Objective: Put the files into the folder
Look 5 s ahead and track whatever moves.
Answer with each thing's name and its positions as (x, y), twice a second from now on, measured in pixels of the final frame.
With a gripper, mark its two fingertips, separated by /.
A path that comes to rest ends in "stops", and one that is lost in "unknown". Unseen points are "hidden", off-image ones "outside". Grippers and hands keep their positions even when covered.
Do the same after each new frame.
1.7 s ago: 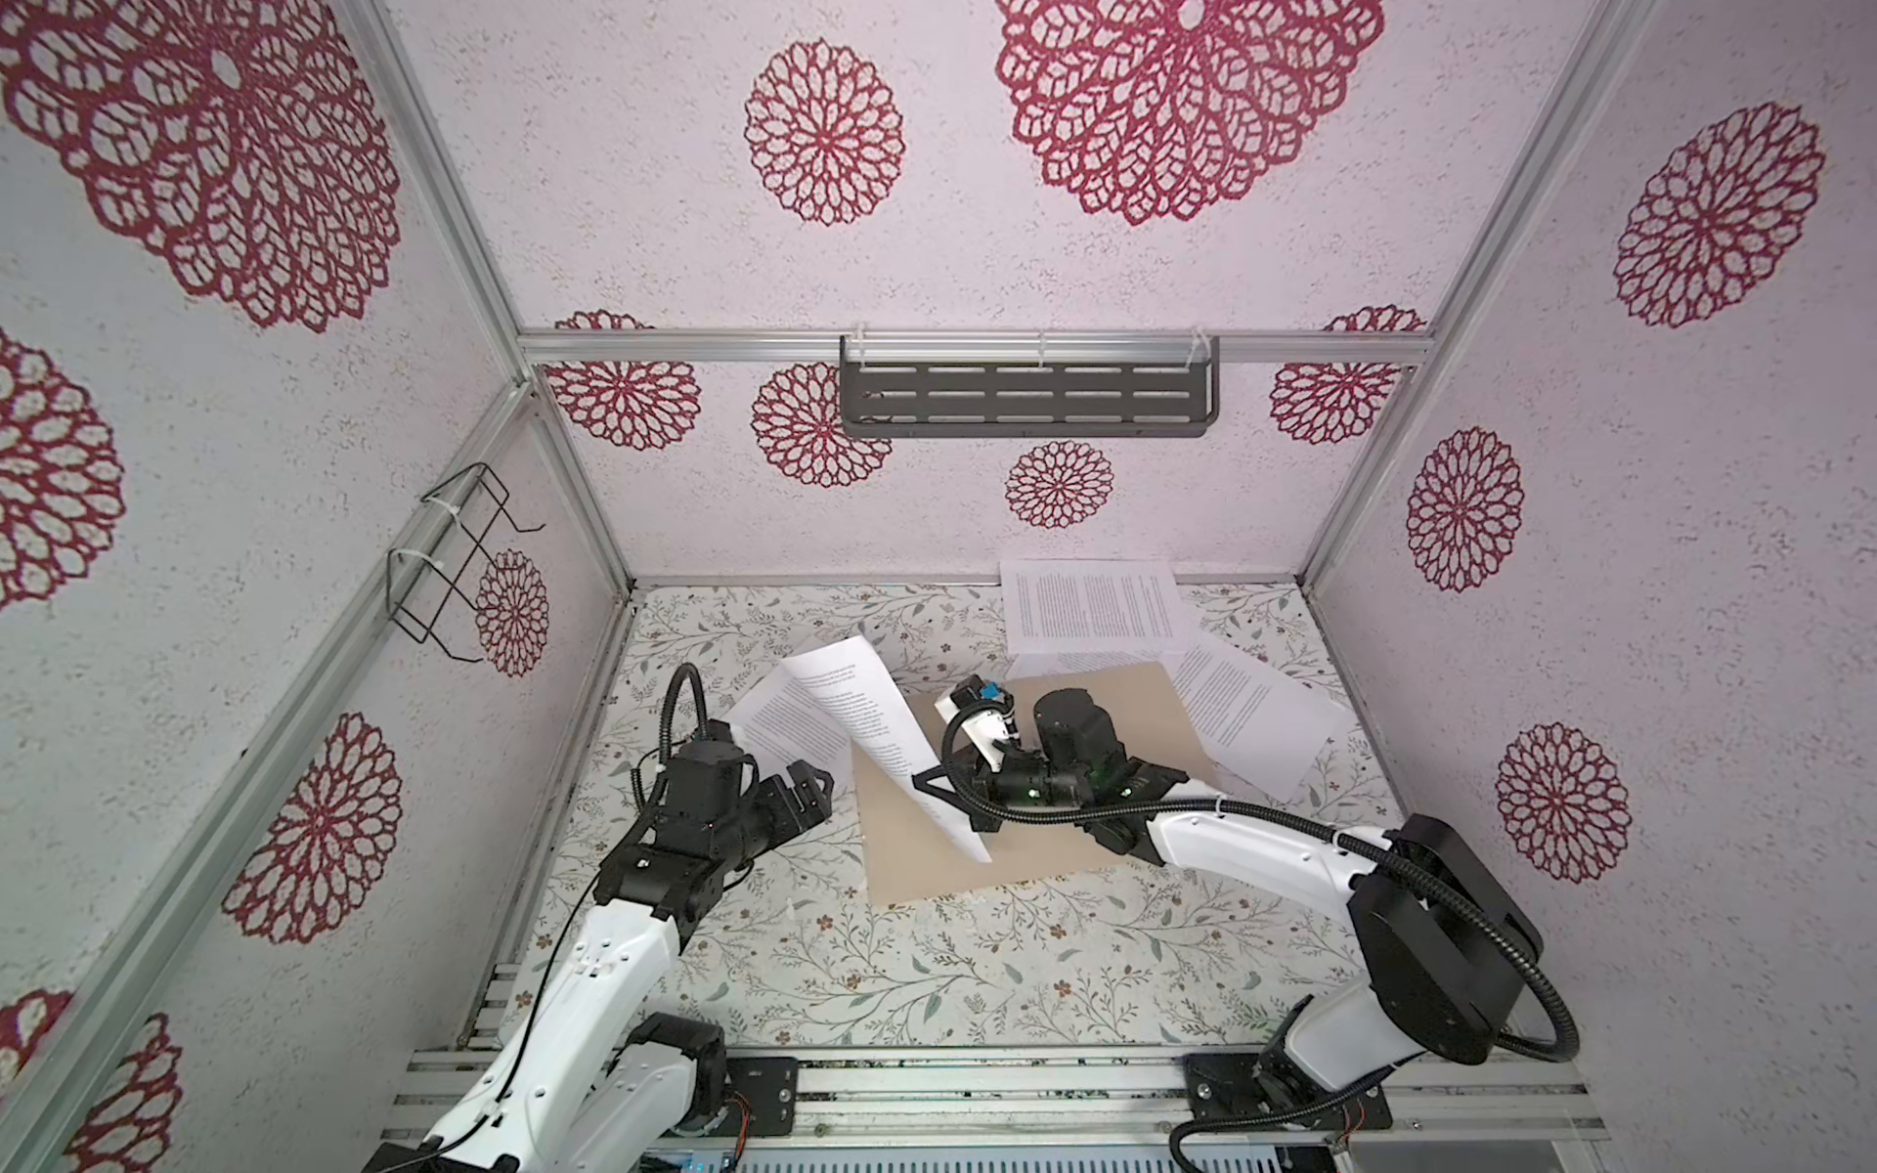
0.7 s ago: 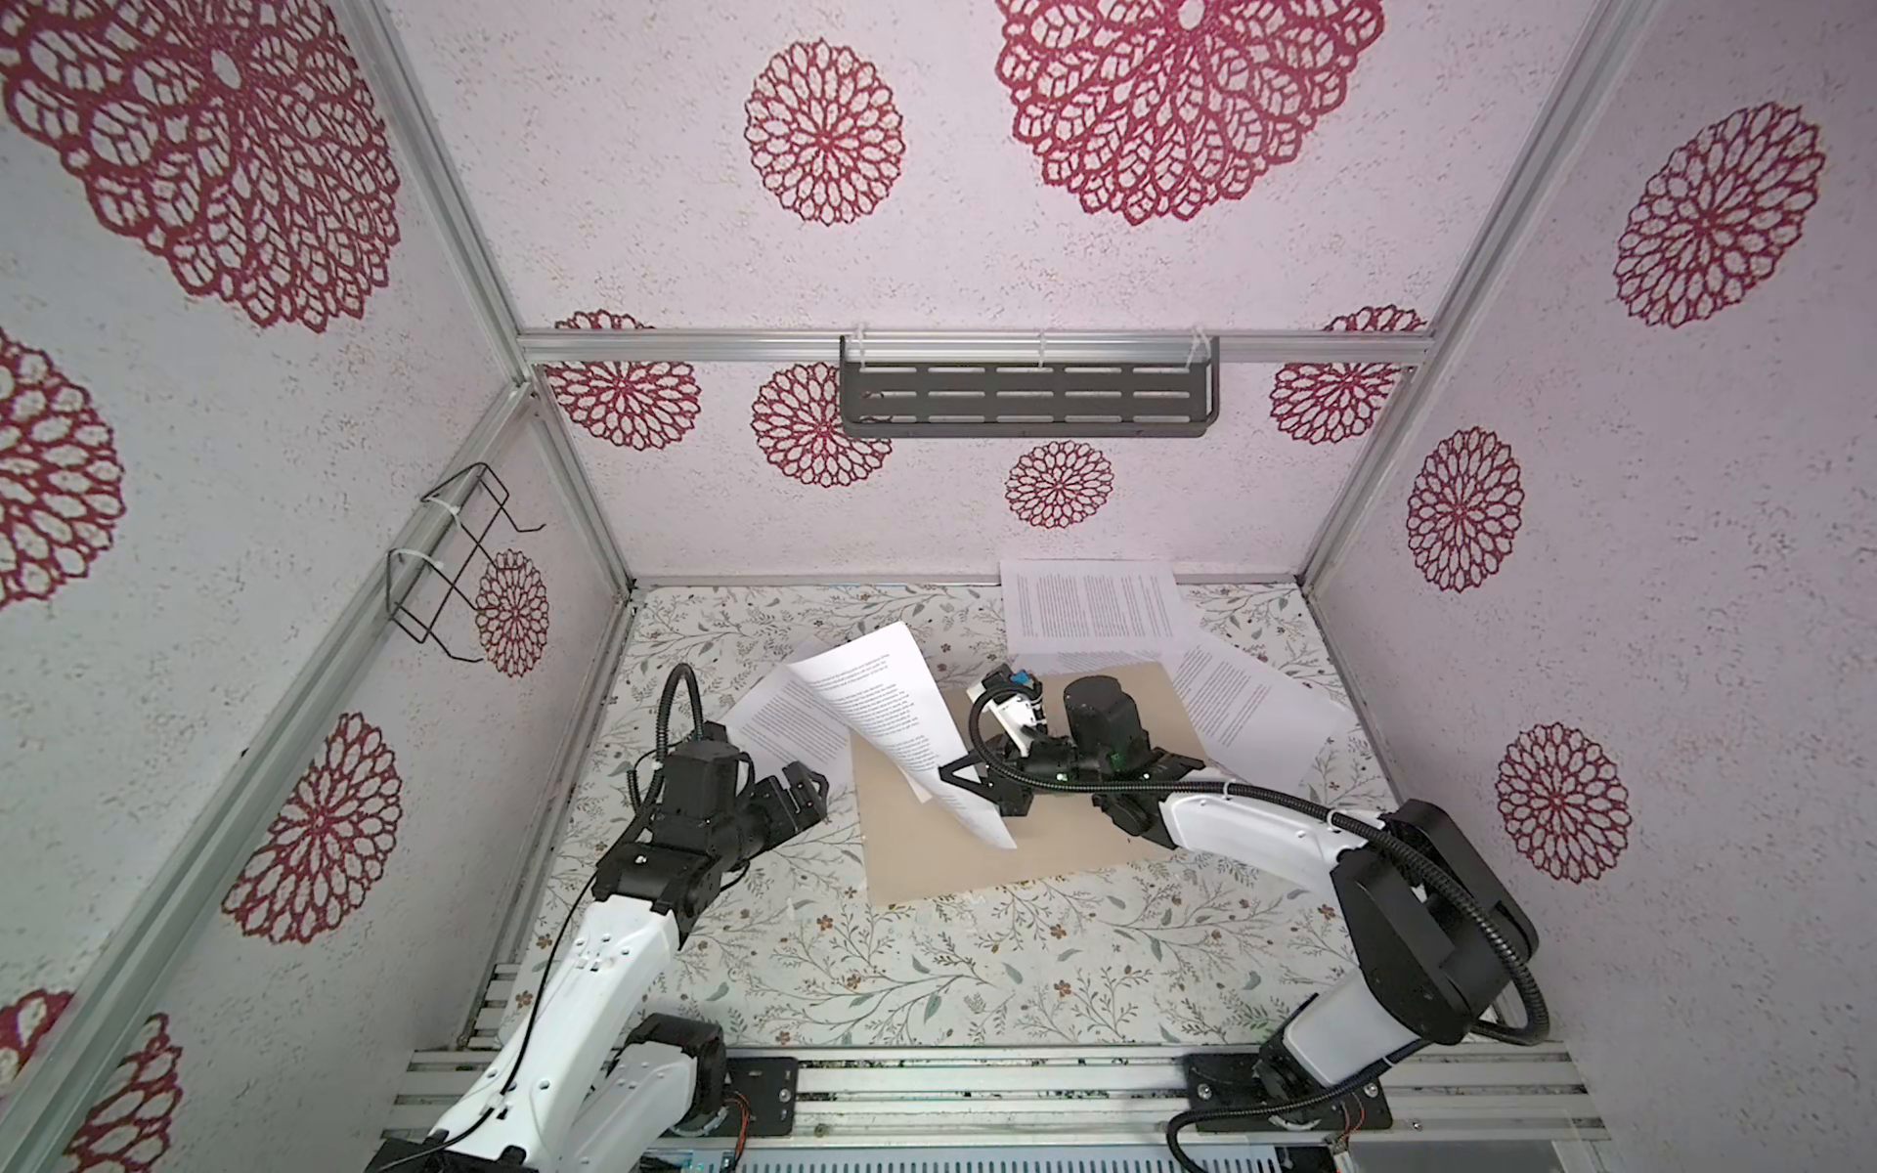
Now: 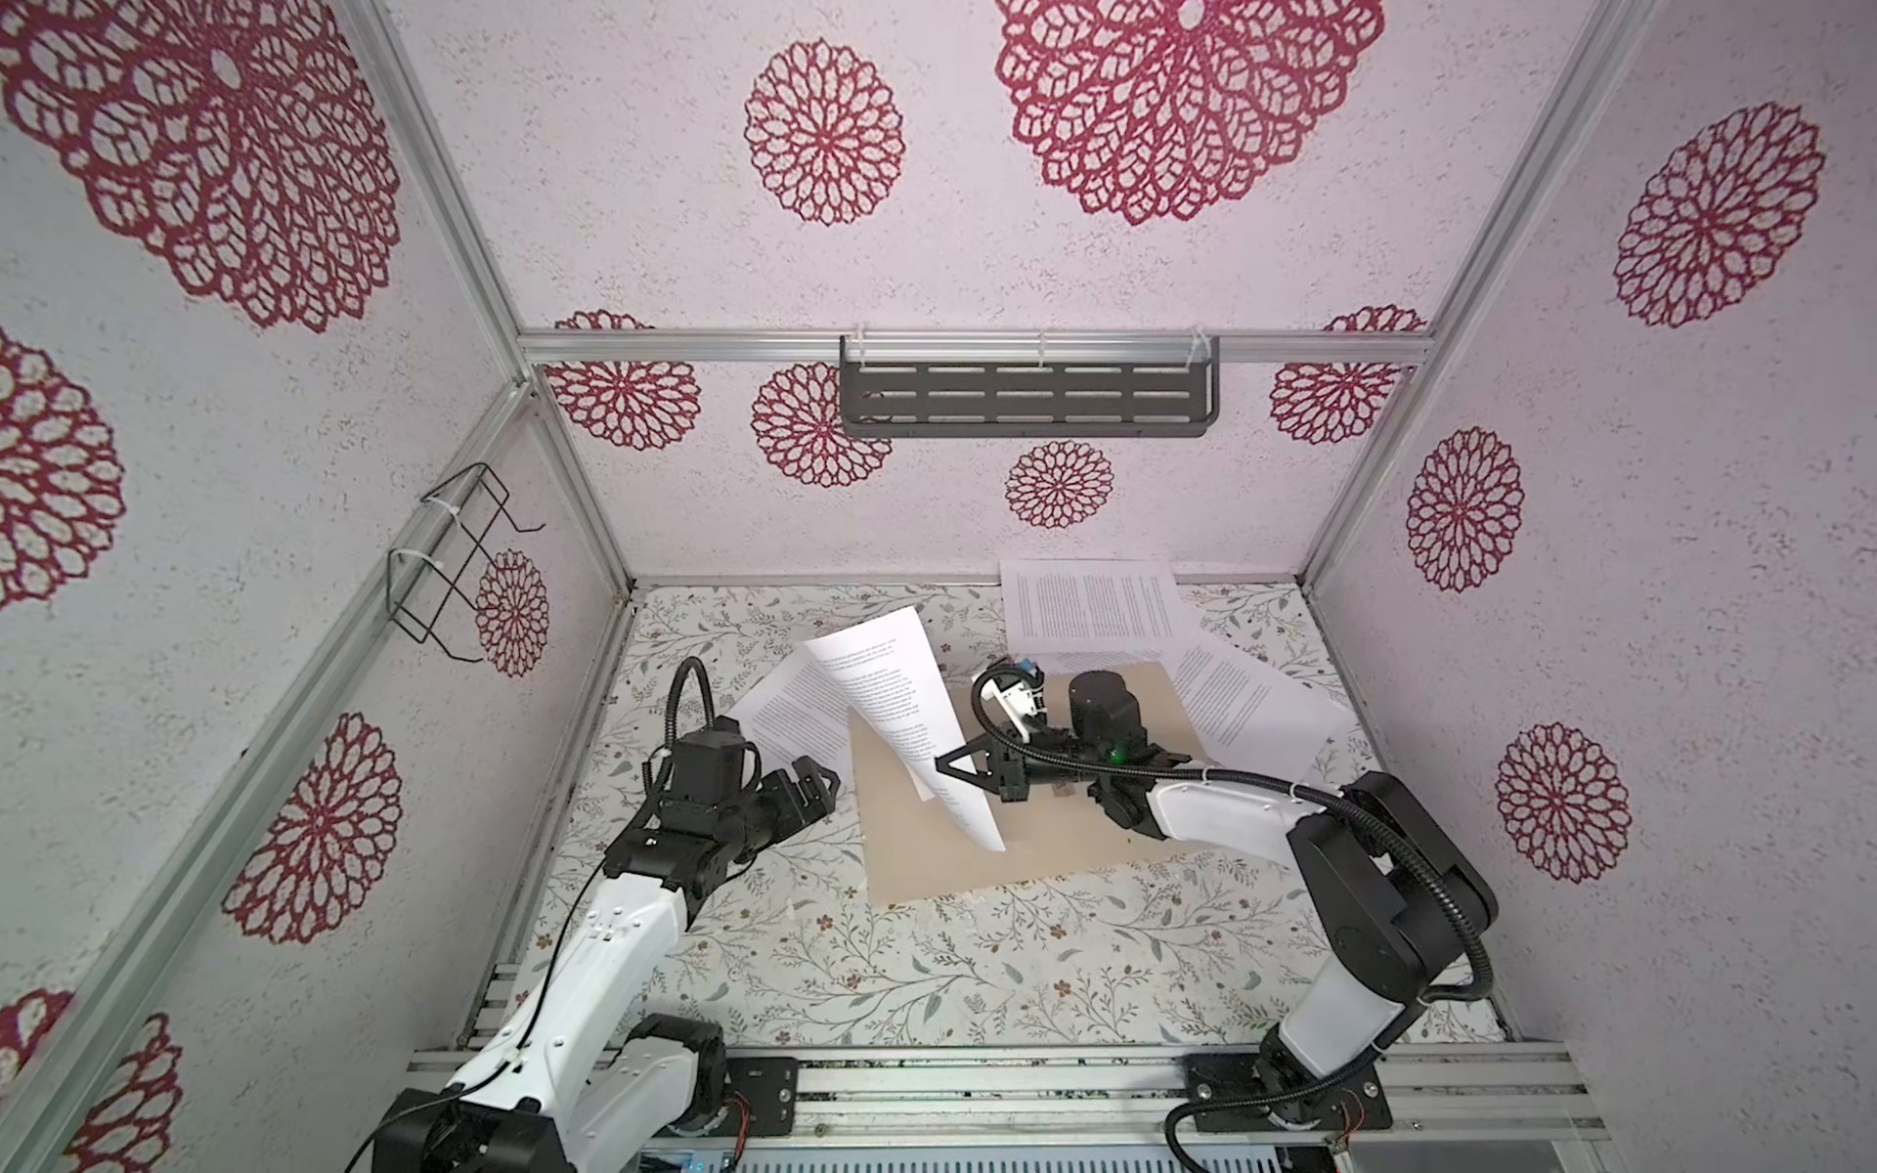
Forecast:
printed paper sheet: (915, 721) (977, 699) (1039, 676) (1072, 688) (1061, 753) (1070, 762) stops
robot's left gripper: (780, 816)/(837, 780) (791, 802)/(847, 767) (788, 792)/(844, 757) (790, 797)/(846, 761) (871, 773)/(929, 748) (1018, 771)/(1074, 752) (1014, 771)/(1066, 749) stops
robot's right gripper: (938, 763)/(938, 762) (959, 747)/(960, 746) (1111, 669)/(1114, 668) (1028, 750)/(1030, 750) (1013, 725)/(1047, 718) (1134, 708)/(1171, 718) (1105, 702)/(1137, 716) (1091, 702)/(1116, 715) (1089, 711)/(1105, 721) stops

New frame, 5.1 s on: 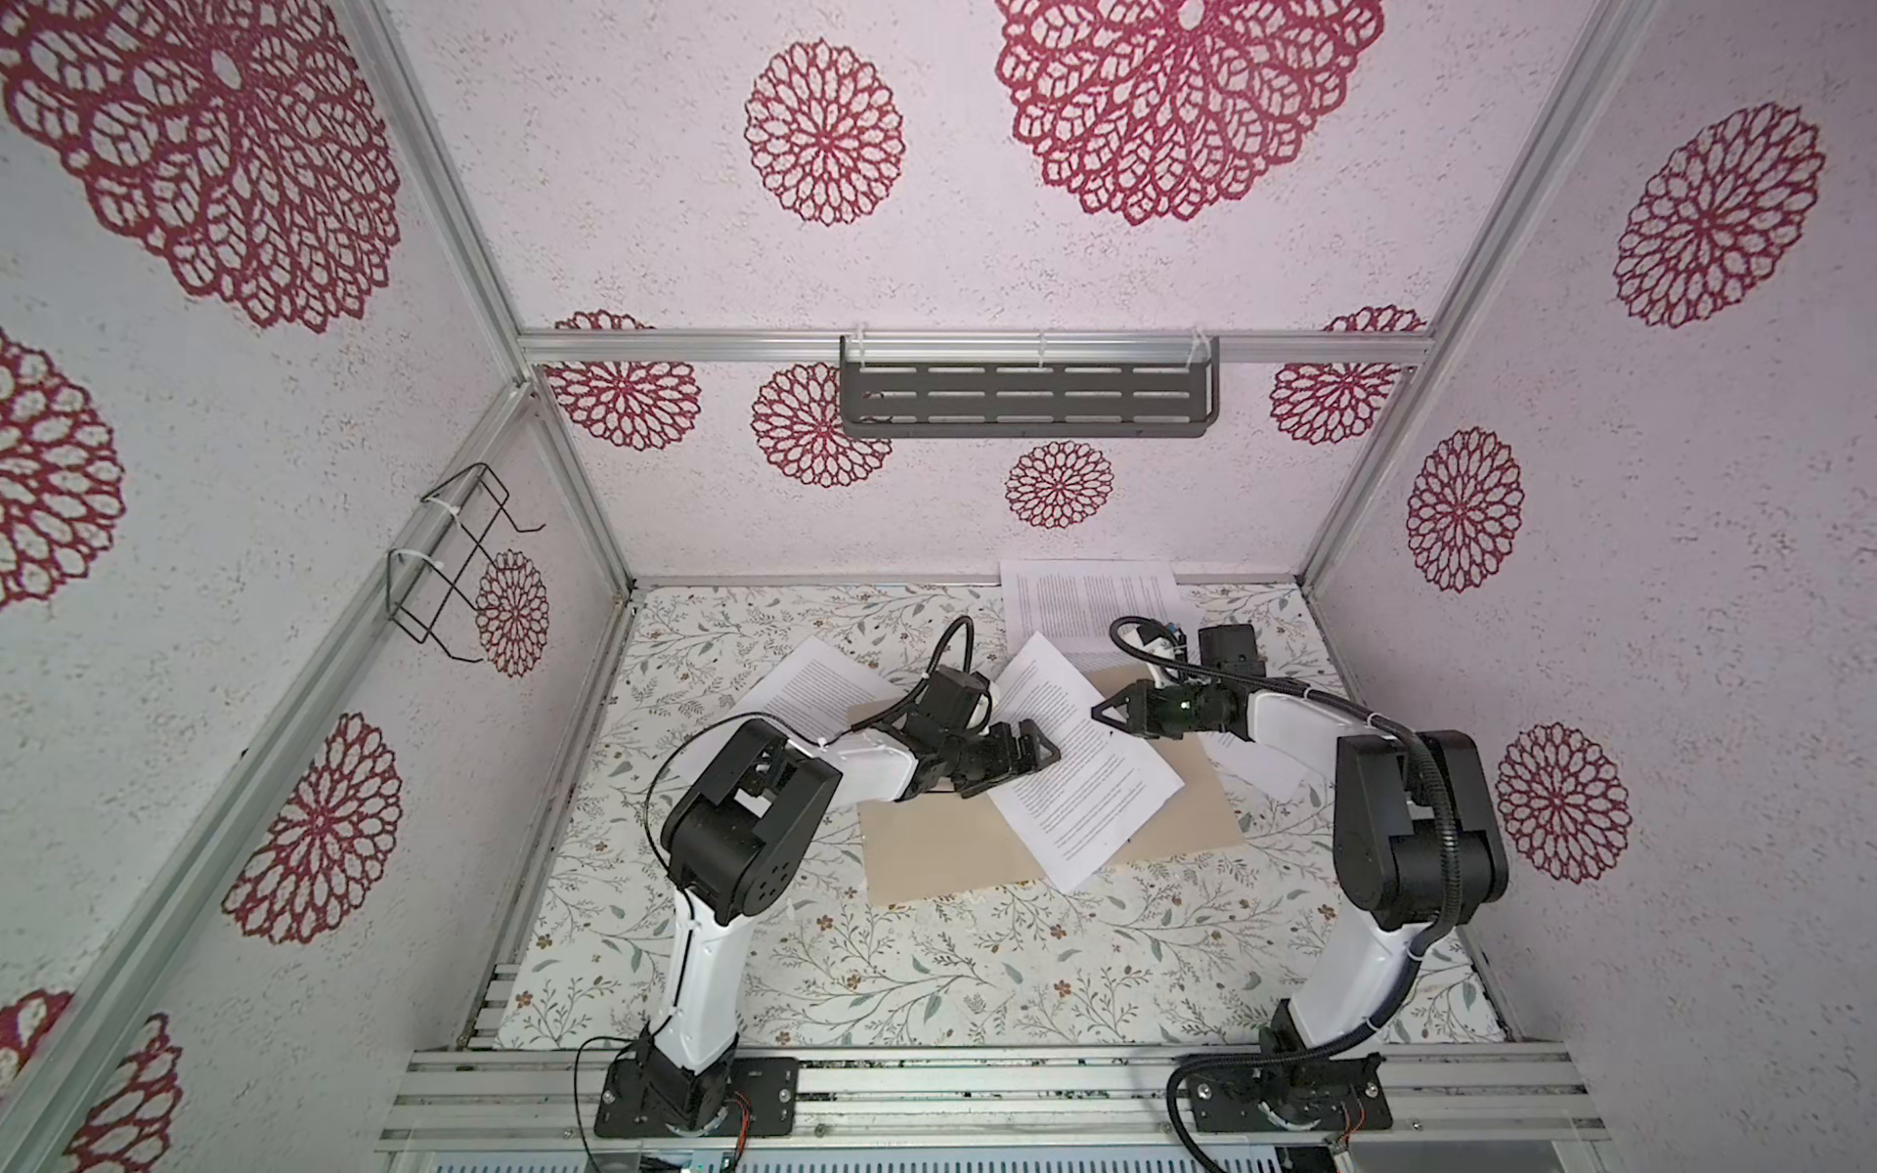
printed paper sheet: (1076, 760) (1062, 716) (978, 707) (947, 726) (945, 693) (926, 691) (921, 697) (919, 707) (927, 721) (951, 731) (964, 753)
robot's left gripper: (1007, 774)/(1057, 754) (958, 712)/(1012, 700) (817, 836)/(874, 807) (823, 849)/(879, 816) (828, 857)/(882, 823) (828, 857)/(882, 823) (827, 857)/(881, 824) (827, 854)/(882, 821) (839, 829)/(894, 799) (859, 817)/(913, 789) (908, 797)/(961, 774)
robot's right gripper: (1092, 713)/(1094, 713) (1089, 695)/(1090, 695) (967, 686)/(968, 685) (983, 703)/(984, 702) (977, 684)/(978, 683) (961, 693)/(962, 691) (949, 705)/(950, 703) (947, 714)/(948, 713) (951, 721)/(952, 720) (967, 729)/(968, 728) (978, 738)/(980, 738)

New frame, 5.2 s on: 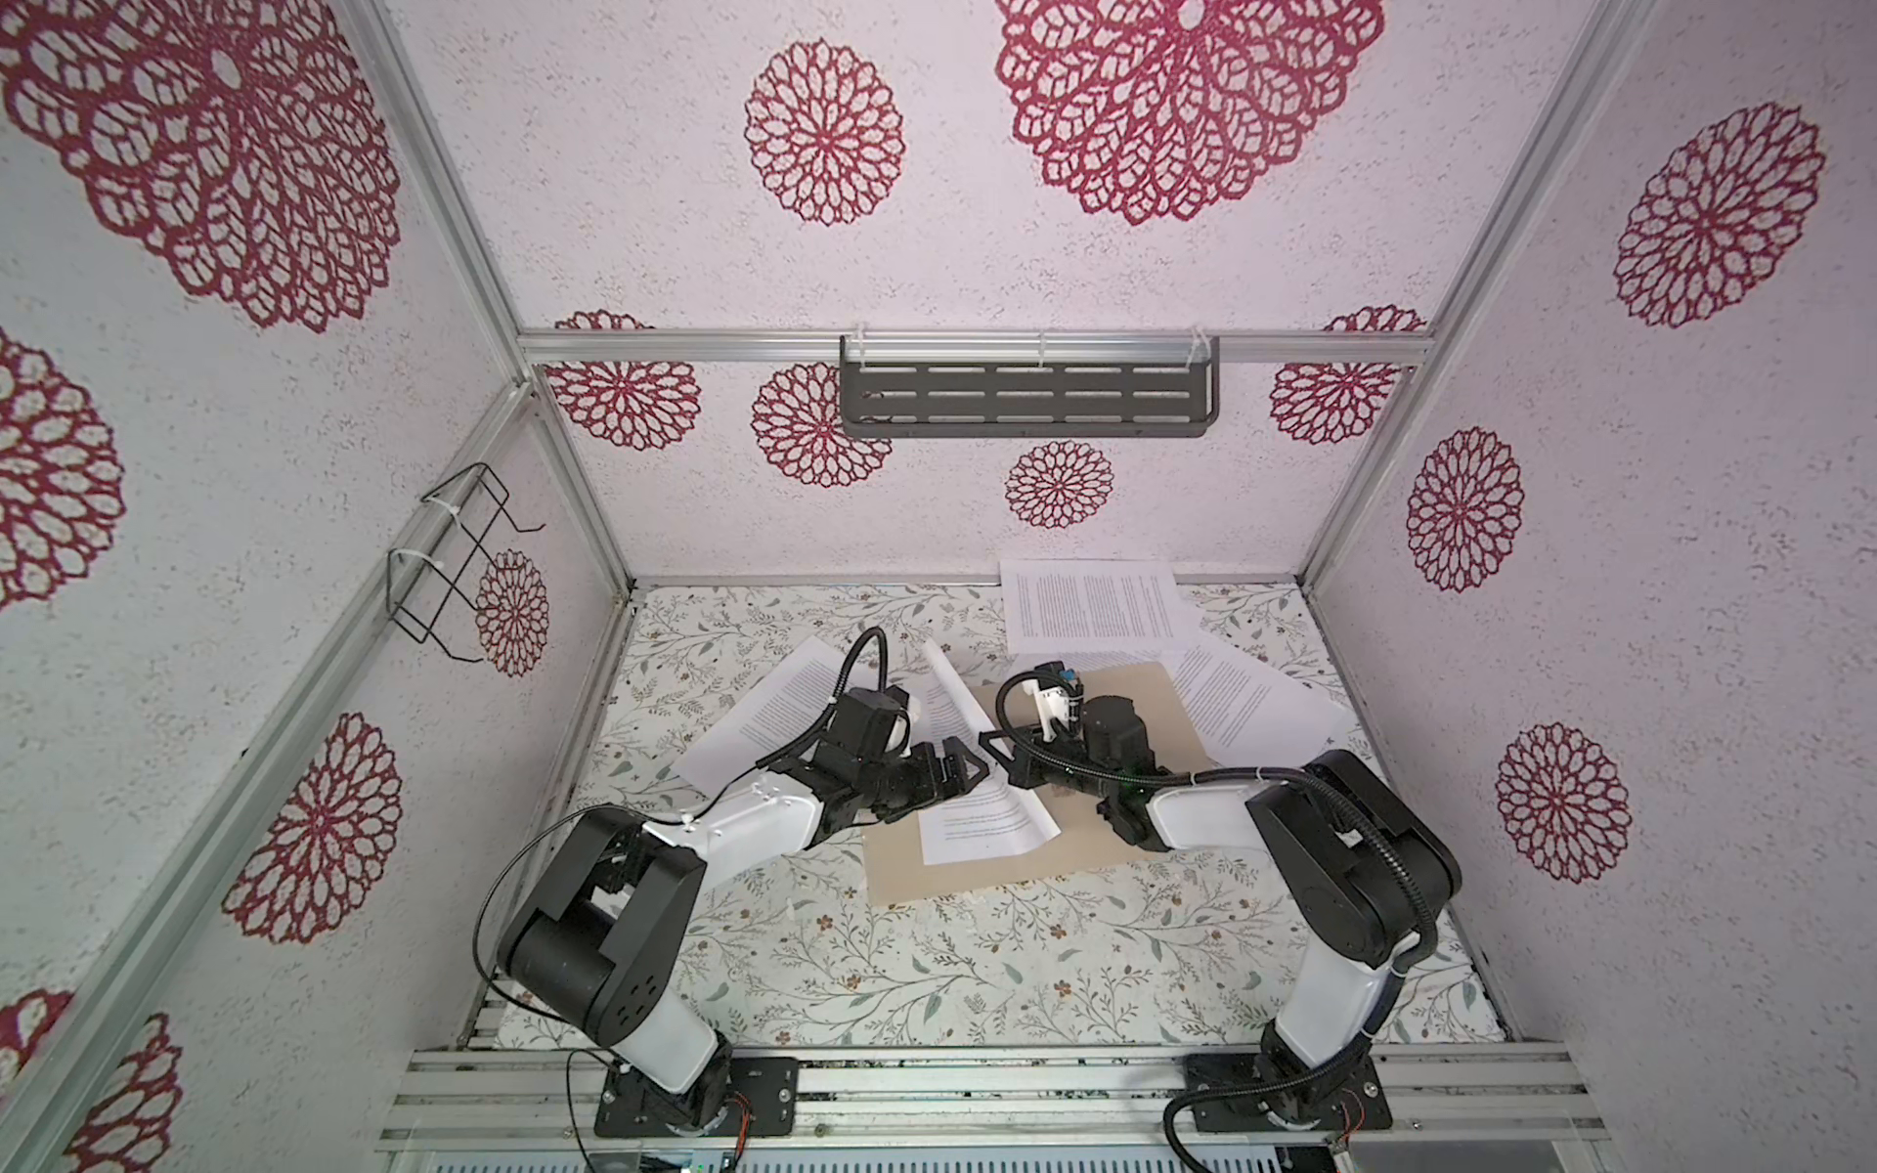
robot's left gripper: (935, 793)/(988, 772) (949, 799)/(1000, 777) (944, 820)/(994, 796) (944, 820)/(994, 796) (949, 818)/(998, 794) (882, 783)/(935, 758) (841, 827)/(898, 798) stops
robot's right gripper: (982, 738)/(984, 737) (990, 738)/(996, 737) (999, 748)/(1015, 747) (1015, 771)/(1031, 770) (1033, 783)/(1035, 783) (1013, 775)/(1015, 774) (1004, 777)/(1005, 777) (999, 754)/(1000, 754) (980, 767)/(982, 767) (992, 766)/(994, 765) (977, 776)/(978, 775)

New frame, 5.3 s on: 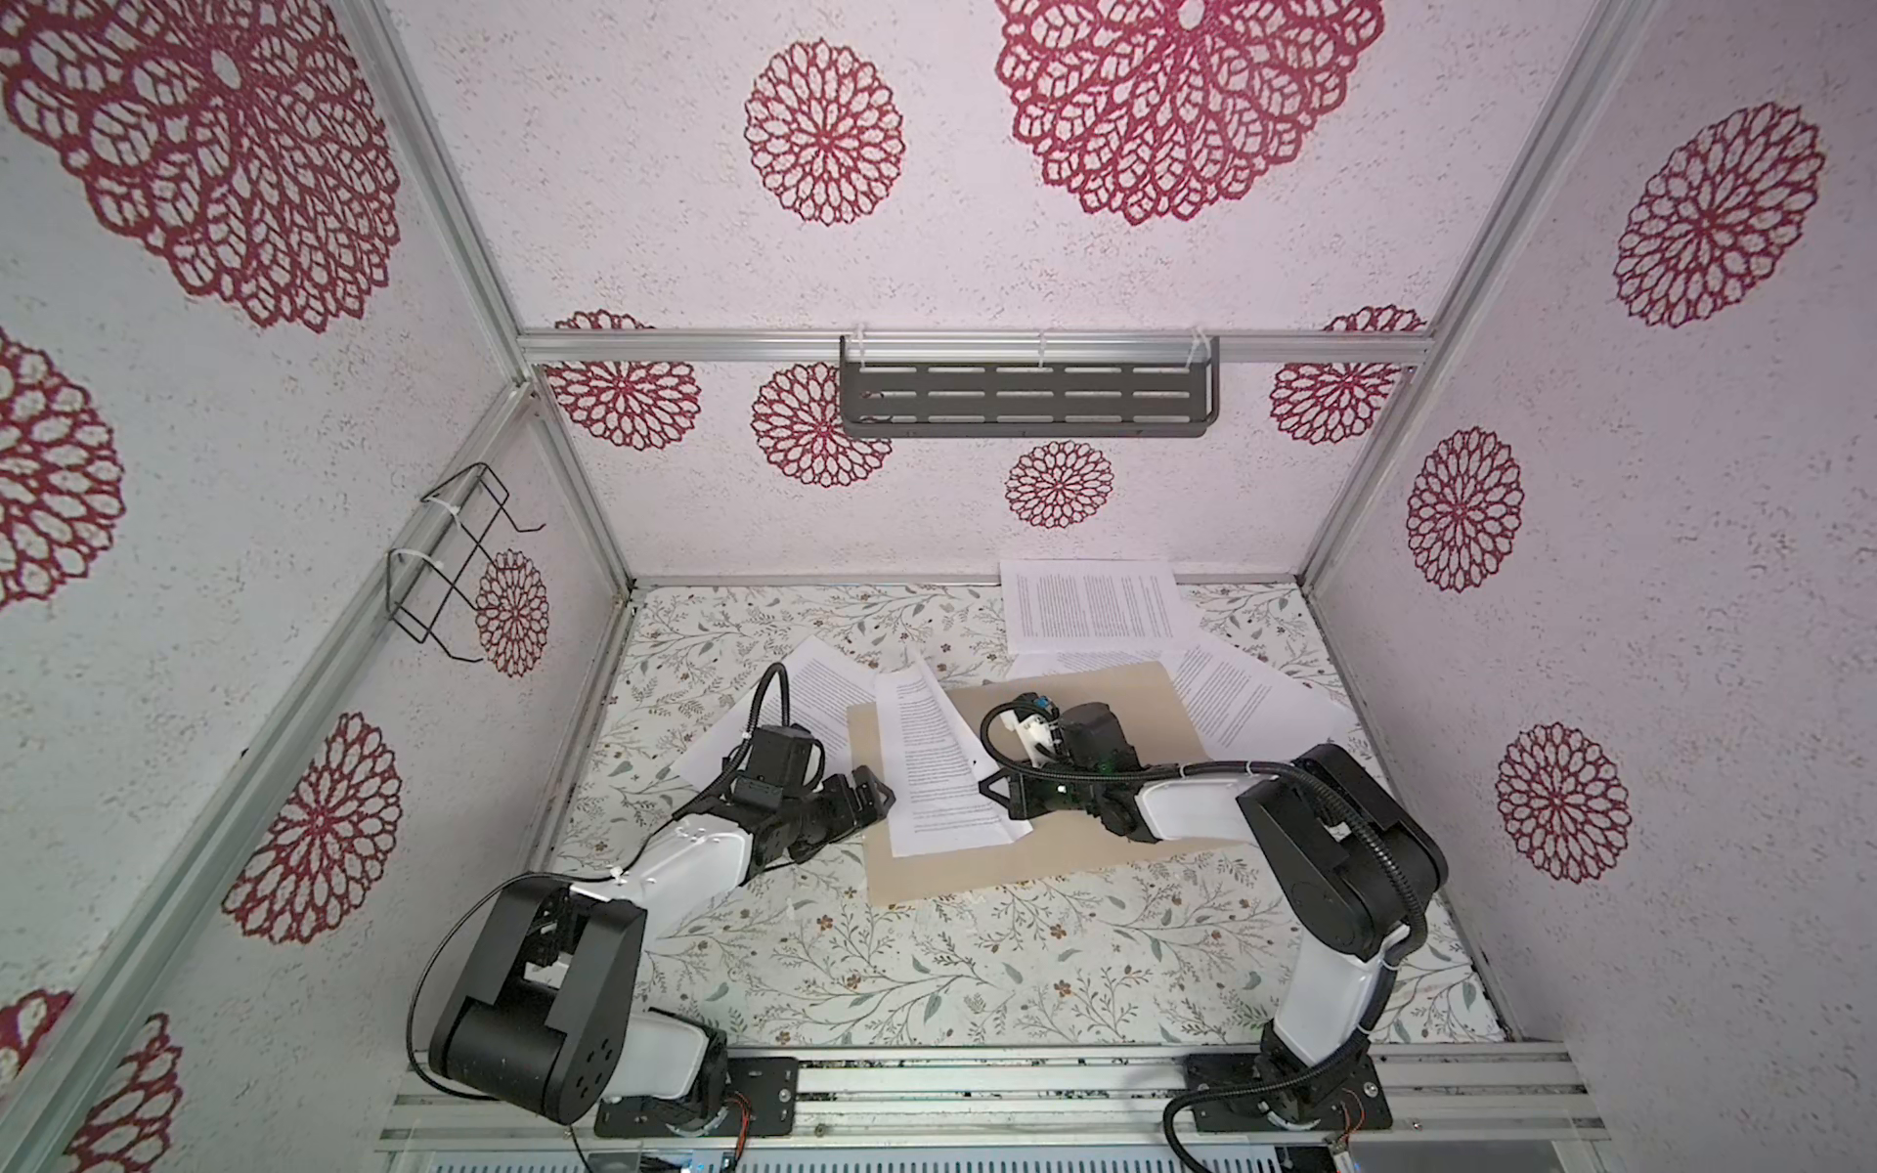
robot's right gripper: (982, 786)/(984, 786) (992, 757)/(994, 757) (969, 757)/(970, 757) (977, 766)/(978, 766) (989, 755)/(991, 755) (983, 776)/(984, 776) (999, 797)/(1000, 797) (1005, 800)/(1006, 799) (1011, 809)/(1013, 809) stops

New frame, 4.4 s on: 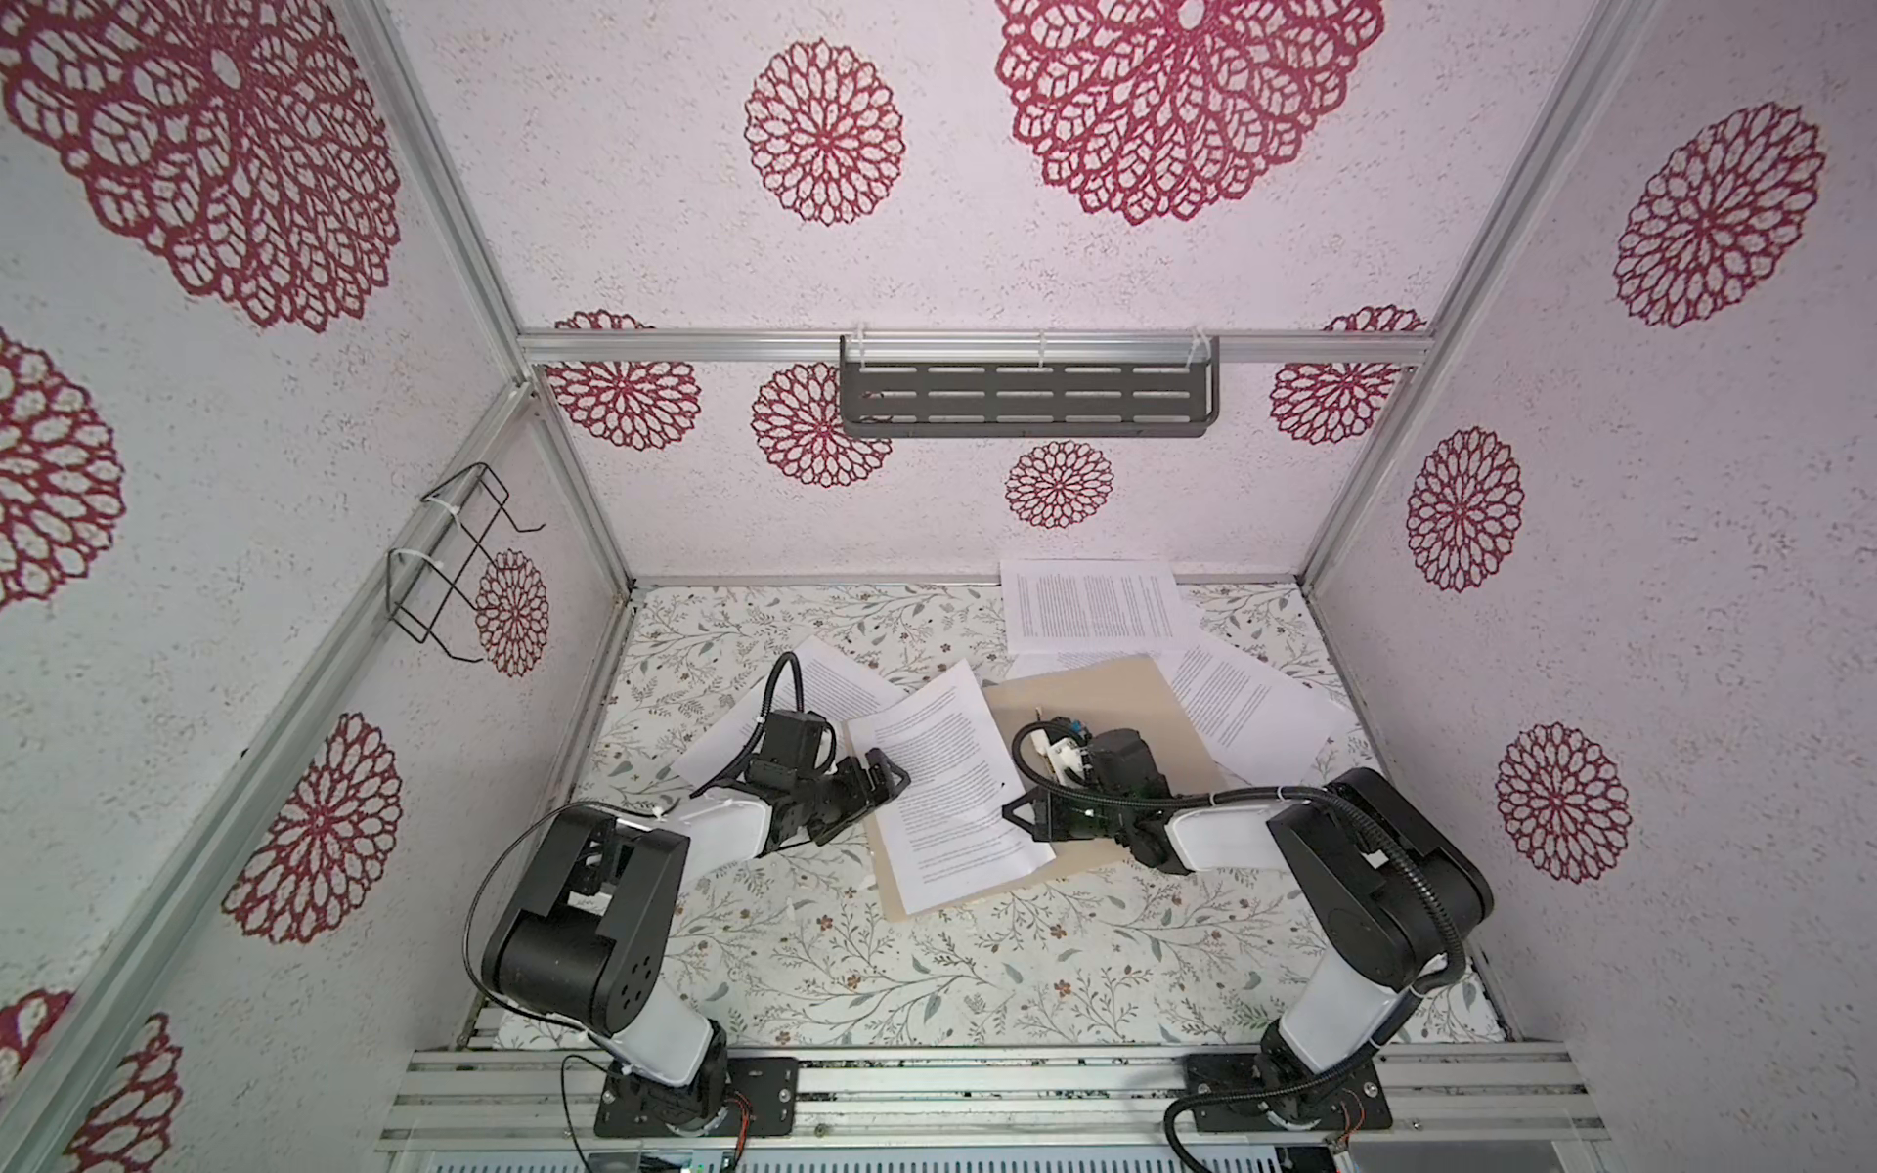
printed paper sheet: (795, 739) (795, 739) (795, 739) (795, 739) (795, 739) (795, 739) (795, 739) (795, 739) (795, 739) (822, 741) (861, 740)
robot's left gripper: (859, 813)/(908, 780) (862, 812)/(910, 779) (862, 811)/(910, 779) (862, 811)/(911, 779) (862, 812)/(911, 779) (860, 814)/(908, 781) (779, 778)/(832, 738) (682, 782)/(728, 726) (664, 727)/(720, 690) (713, 759)/(763, 724) (767, 775)/(799, 740)
robot's right gripper: (1004, 813)/(1005, 813) (1010, 818)/(1011, 818) (1002, 811)/(1003, 811) (997, 821)/(998, 821) (995, 824)/(996, 824) (997, 820)/(1011, 820) (1048, 728)/(1103, 726) (1093, 722)/(1149, 738) (1070, 740)/(1121, 751) (1061, 746)/(1105, 752) (1048, 769)/(1084, 775)

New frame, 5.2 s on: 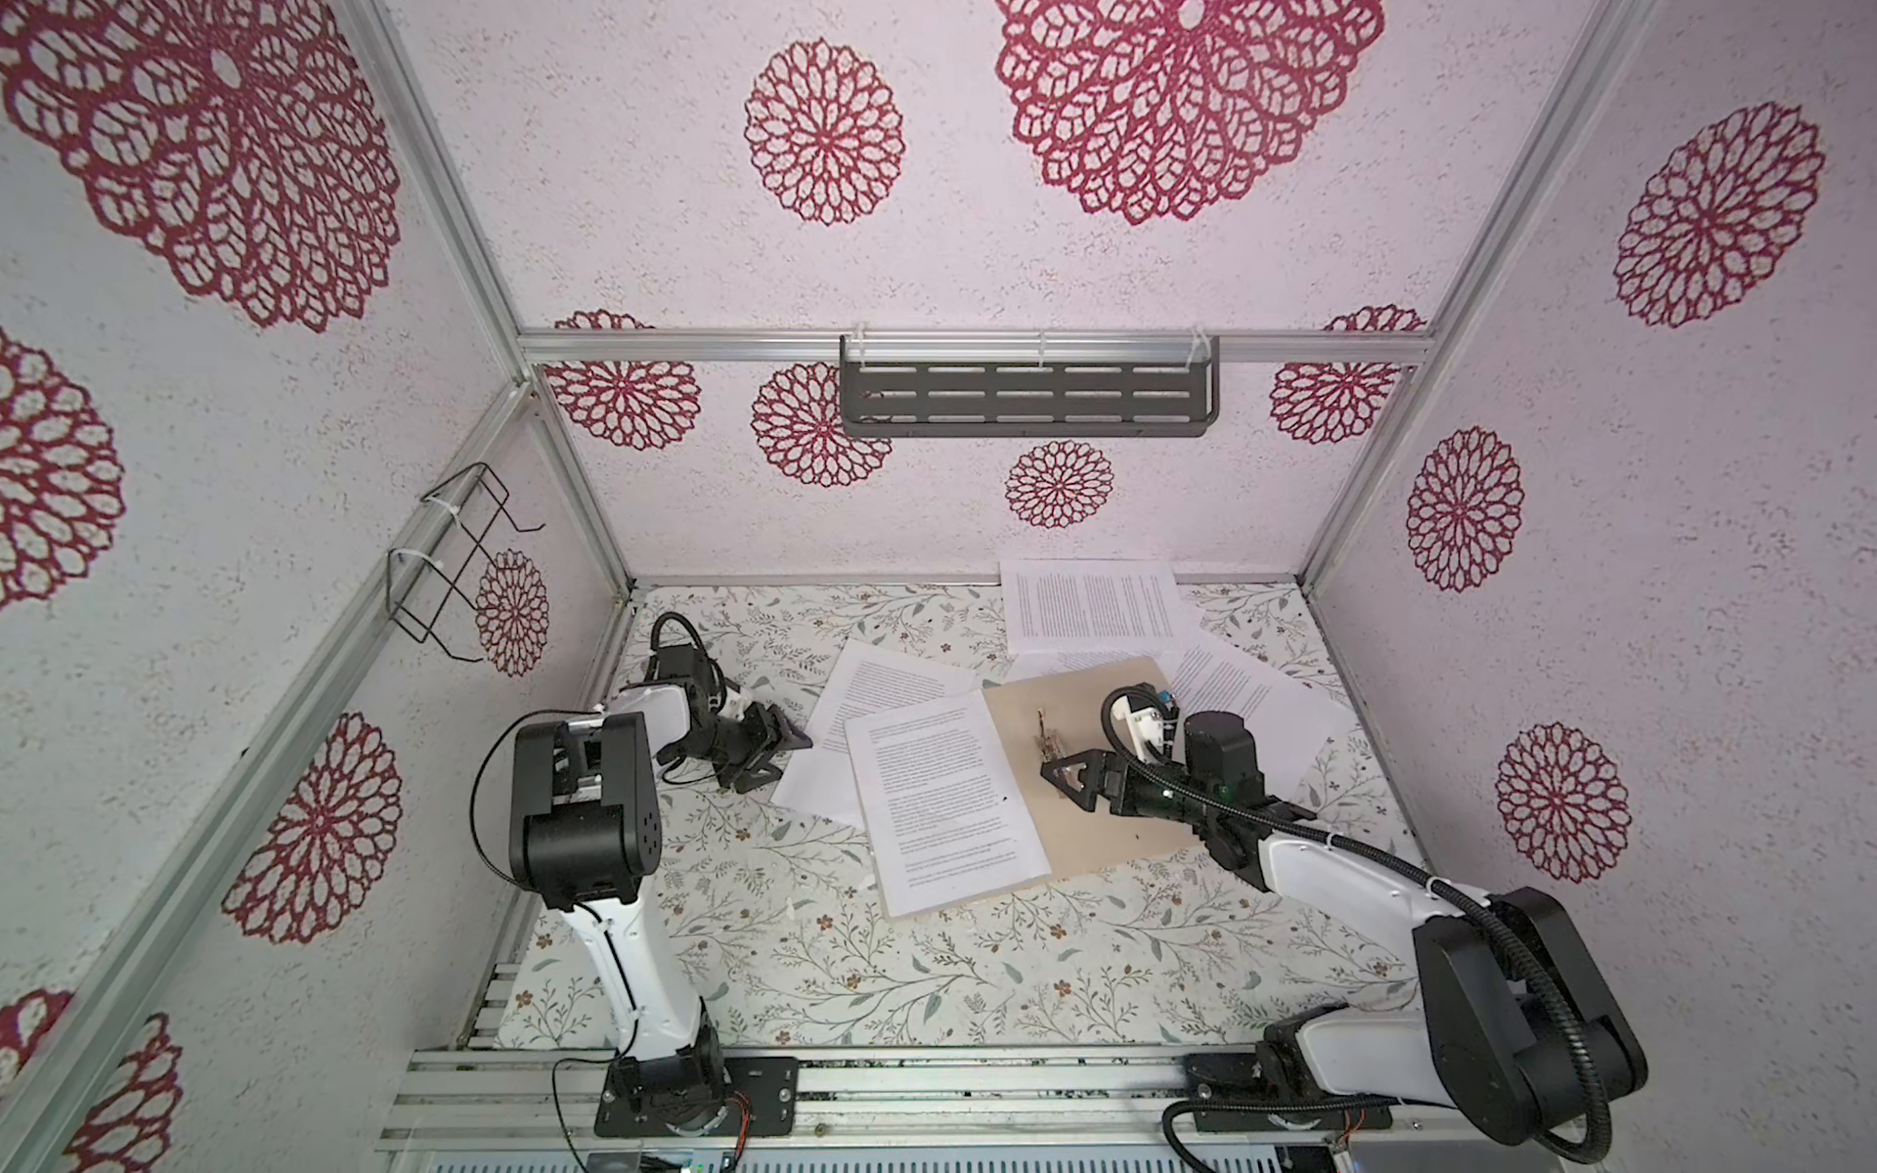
printed paper sheet: (944, 798) (944, 798) (944, 798) (944, 798) (944, 798) (930, 806) (853, 832) (815, 842) stops
printed paper sheet: (880, 739) (895, 745) (895, 745) (795, 724) (698, 695) (722, 654) (753, 621) (896, 659) (1052, 704) (992, 762) (965, 767)
open brown folder: (1035, 780) (1035, 780) (1035, 780) (1035, 780) (1035, 780) (1024, 783) (953, 809) (915, 818) stops
robot's left gripper: (783, 774)/(811, 744) (810, 764)/(832, 740) (819, 761)/(823, 757) (753, 731)/(755, 728) (713, 684)/(717, 681) (738, 650)/(741, 648) (757, 611)/(760, 609) (920, 627)/(922, 625) (1090, 667)/(1094, 667) (924, 769)/(927, 767) (914, 759)/(916, 756)
robot's right gripper: (1042, 771)/(1077, 775) (1034, 767)/(1070, 769) (1029, 763)/(1067, 767) (1056, 745)/(1110, 746) (1021, 757)/(1073, 753) (1005, 771)/(1052, 765) (916, 794)/(965, 788) (1005, 720)/(1064, 730) (1126, 728)/(1181, 754) (1066, 756)/(1117, 773) (1025, 786)/(1068, 811)

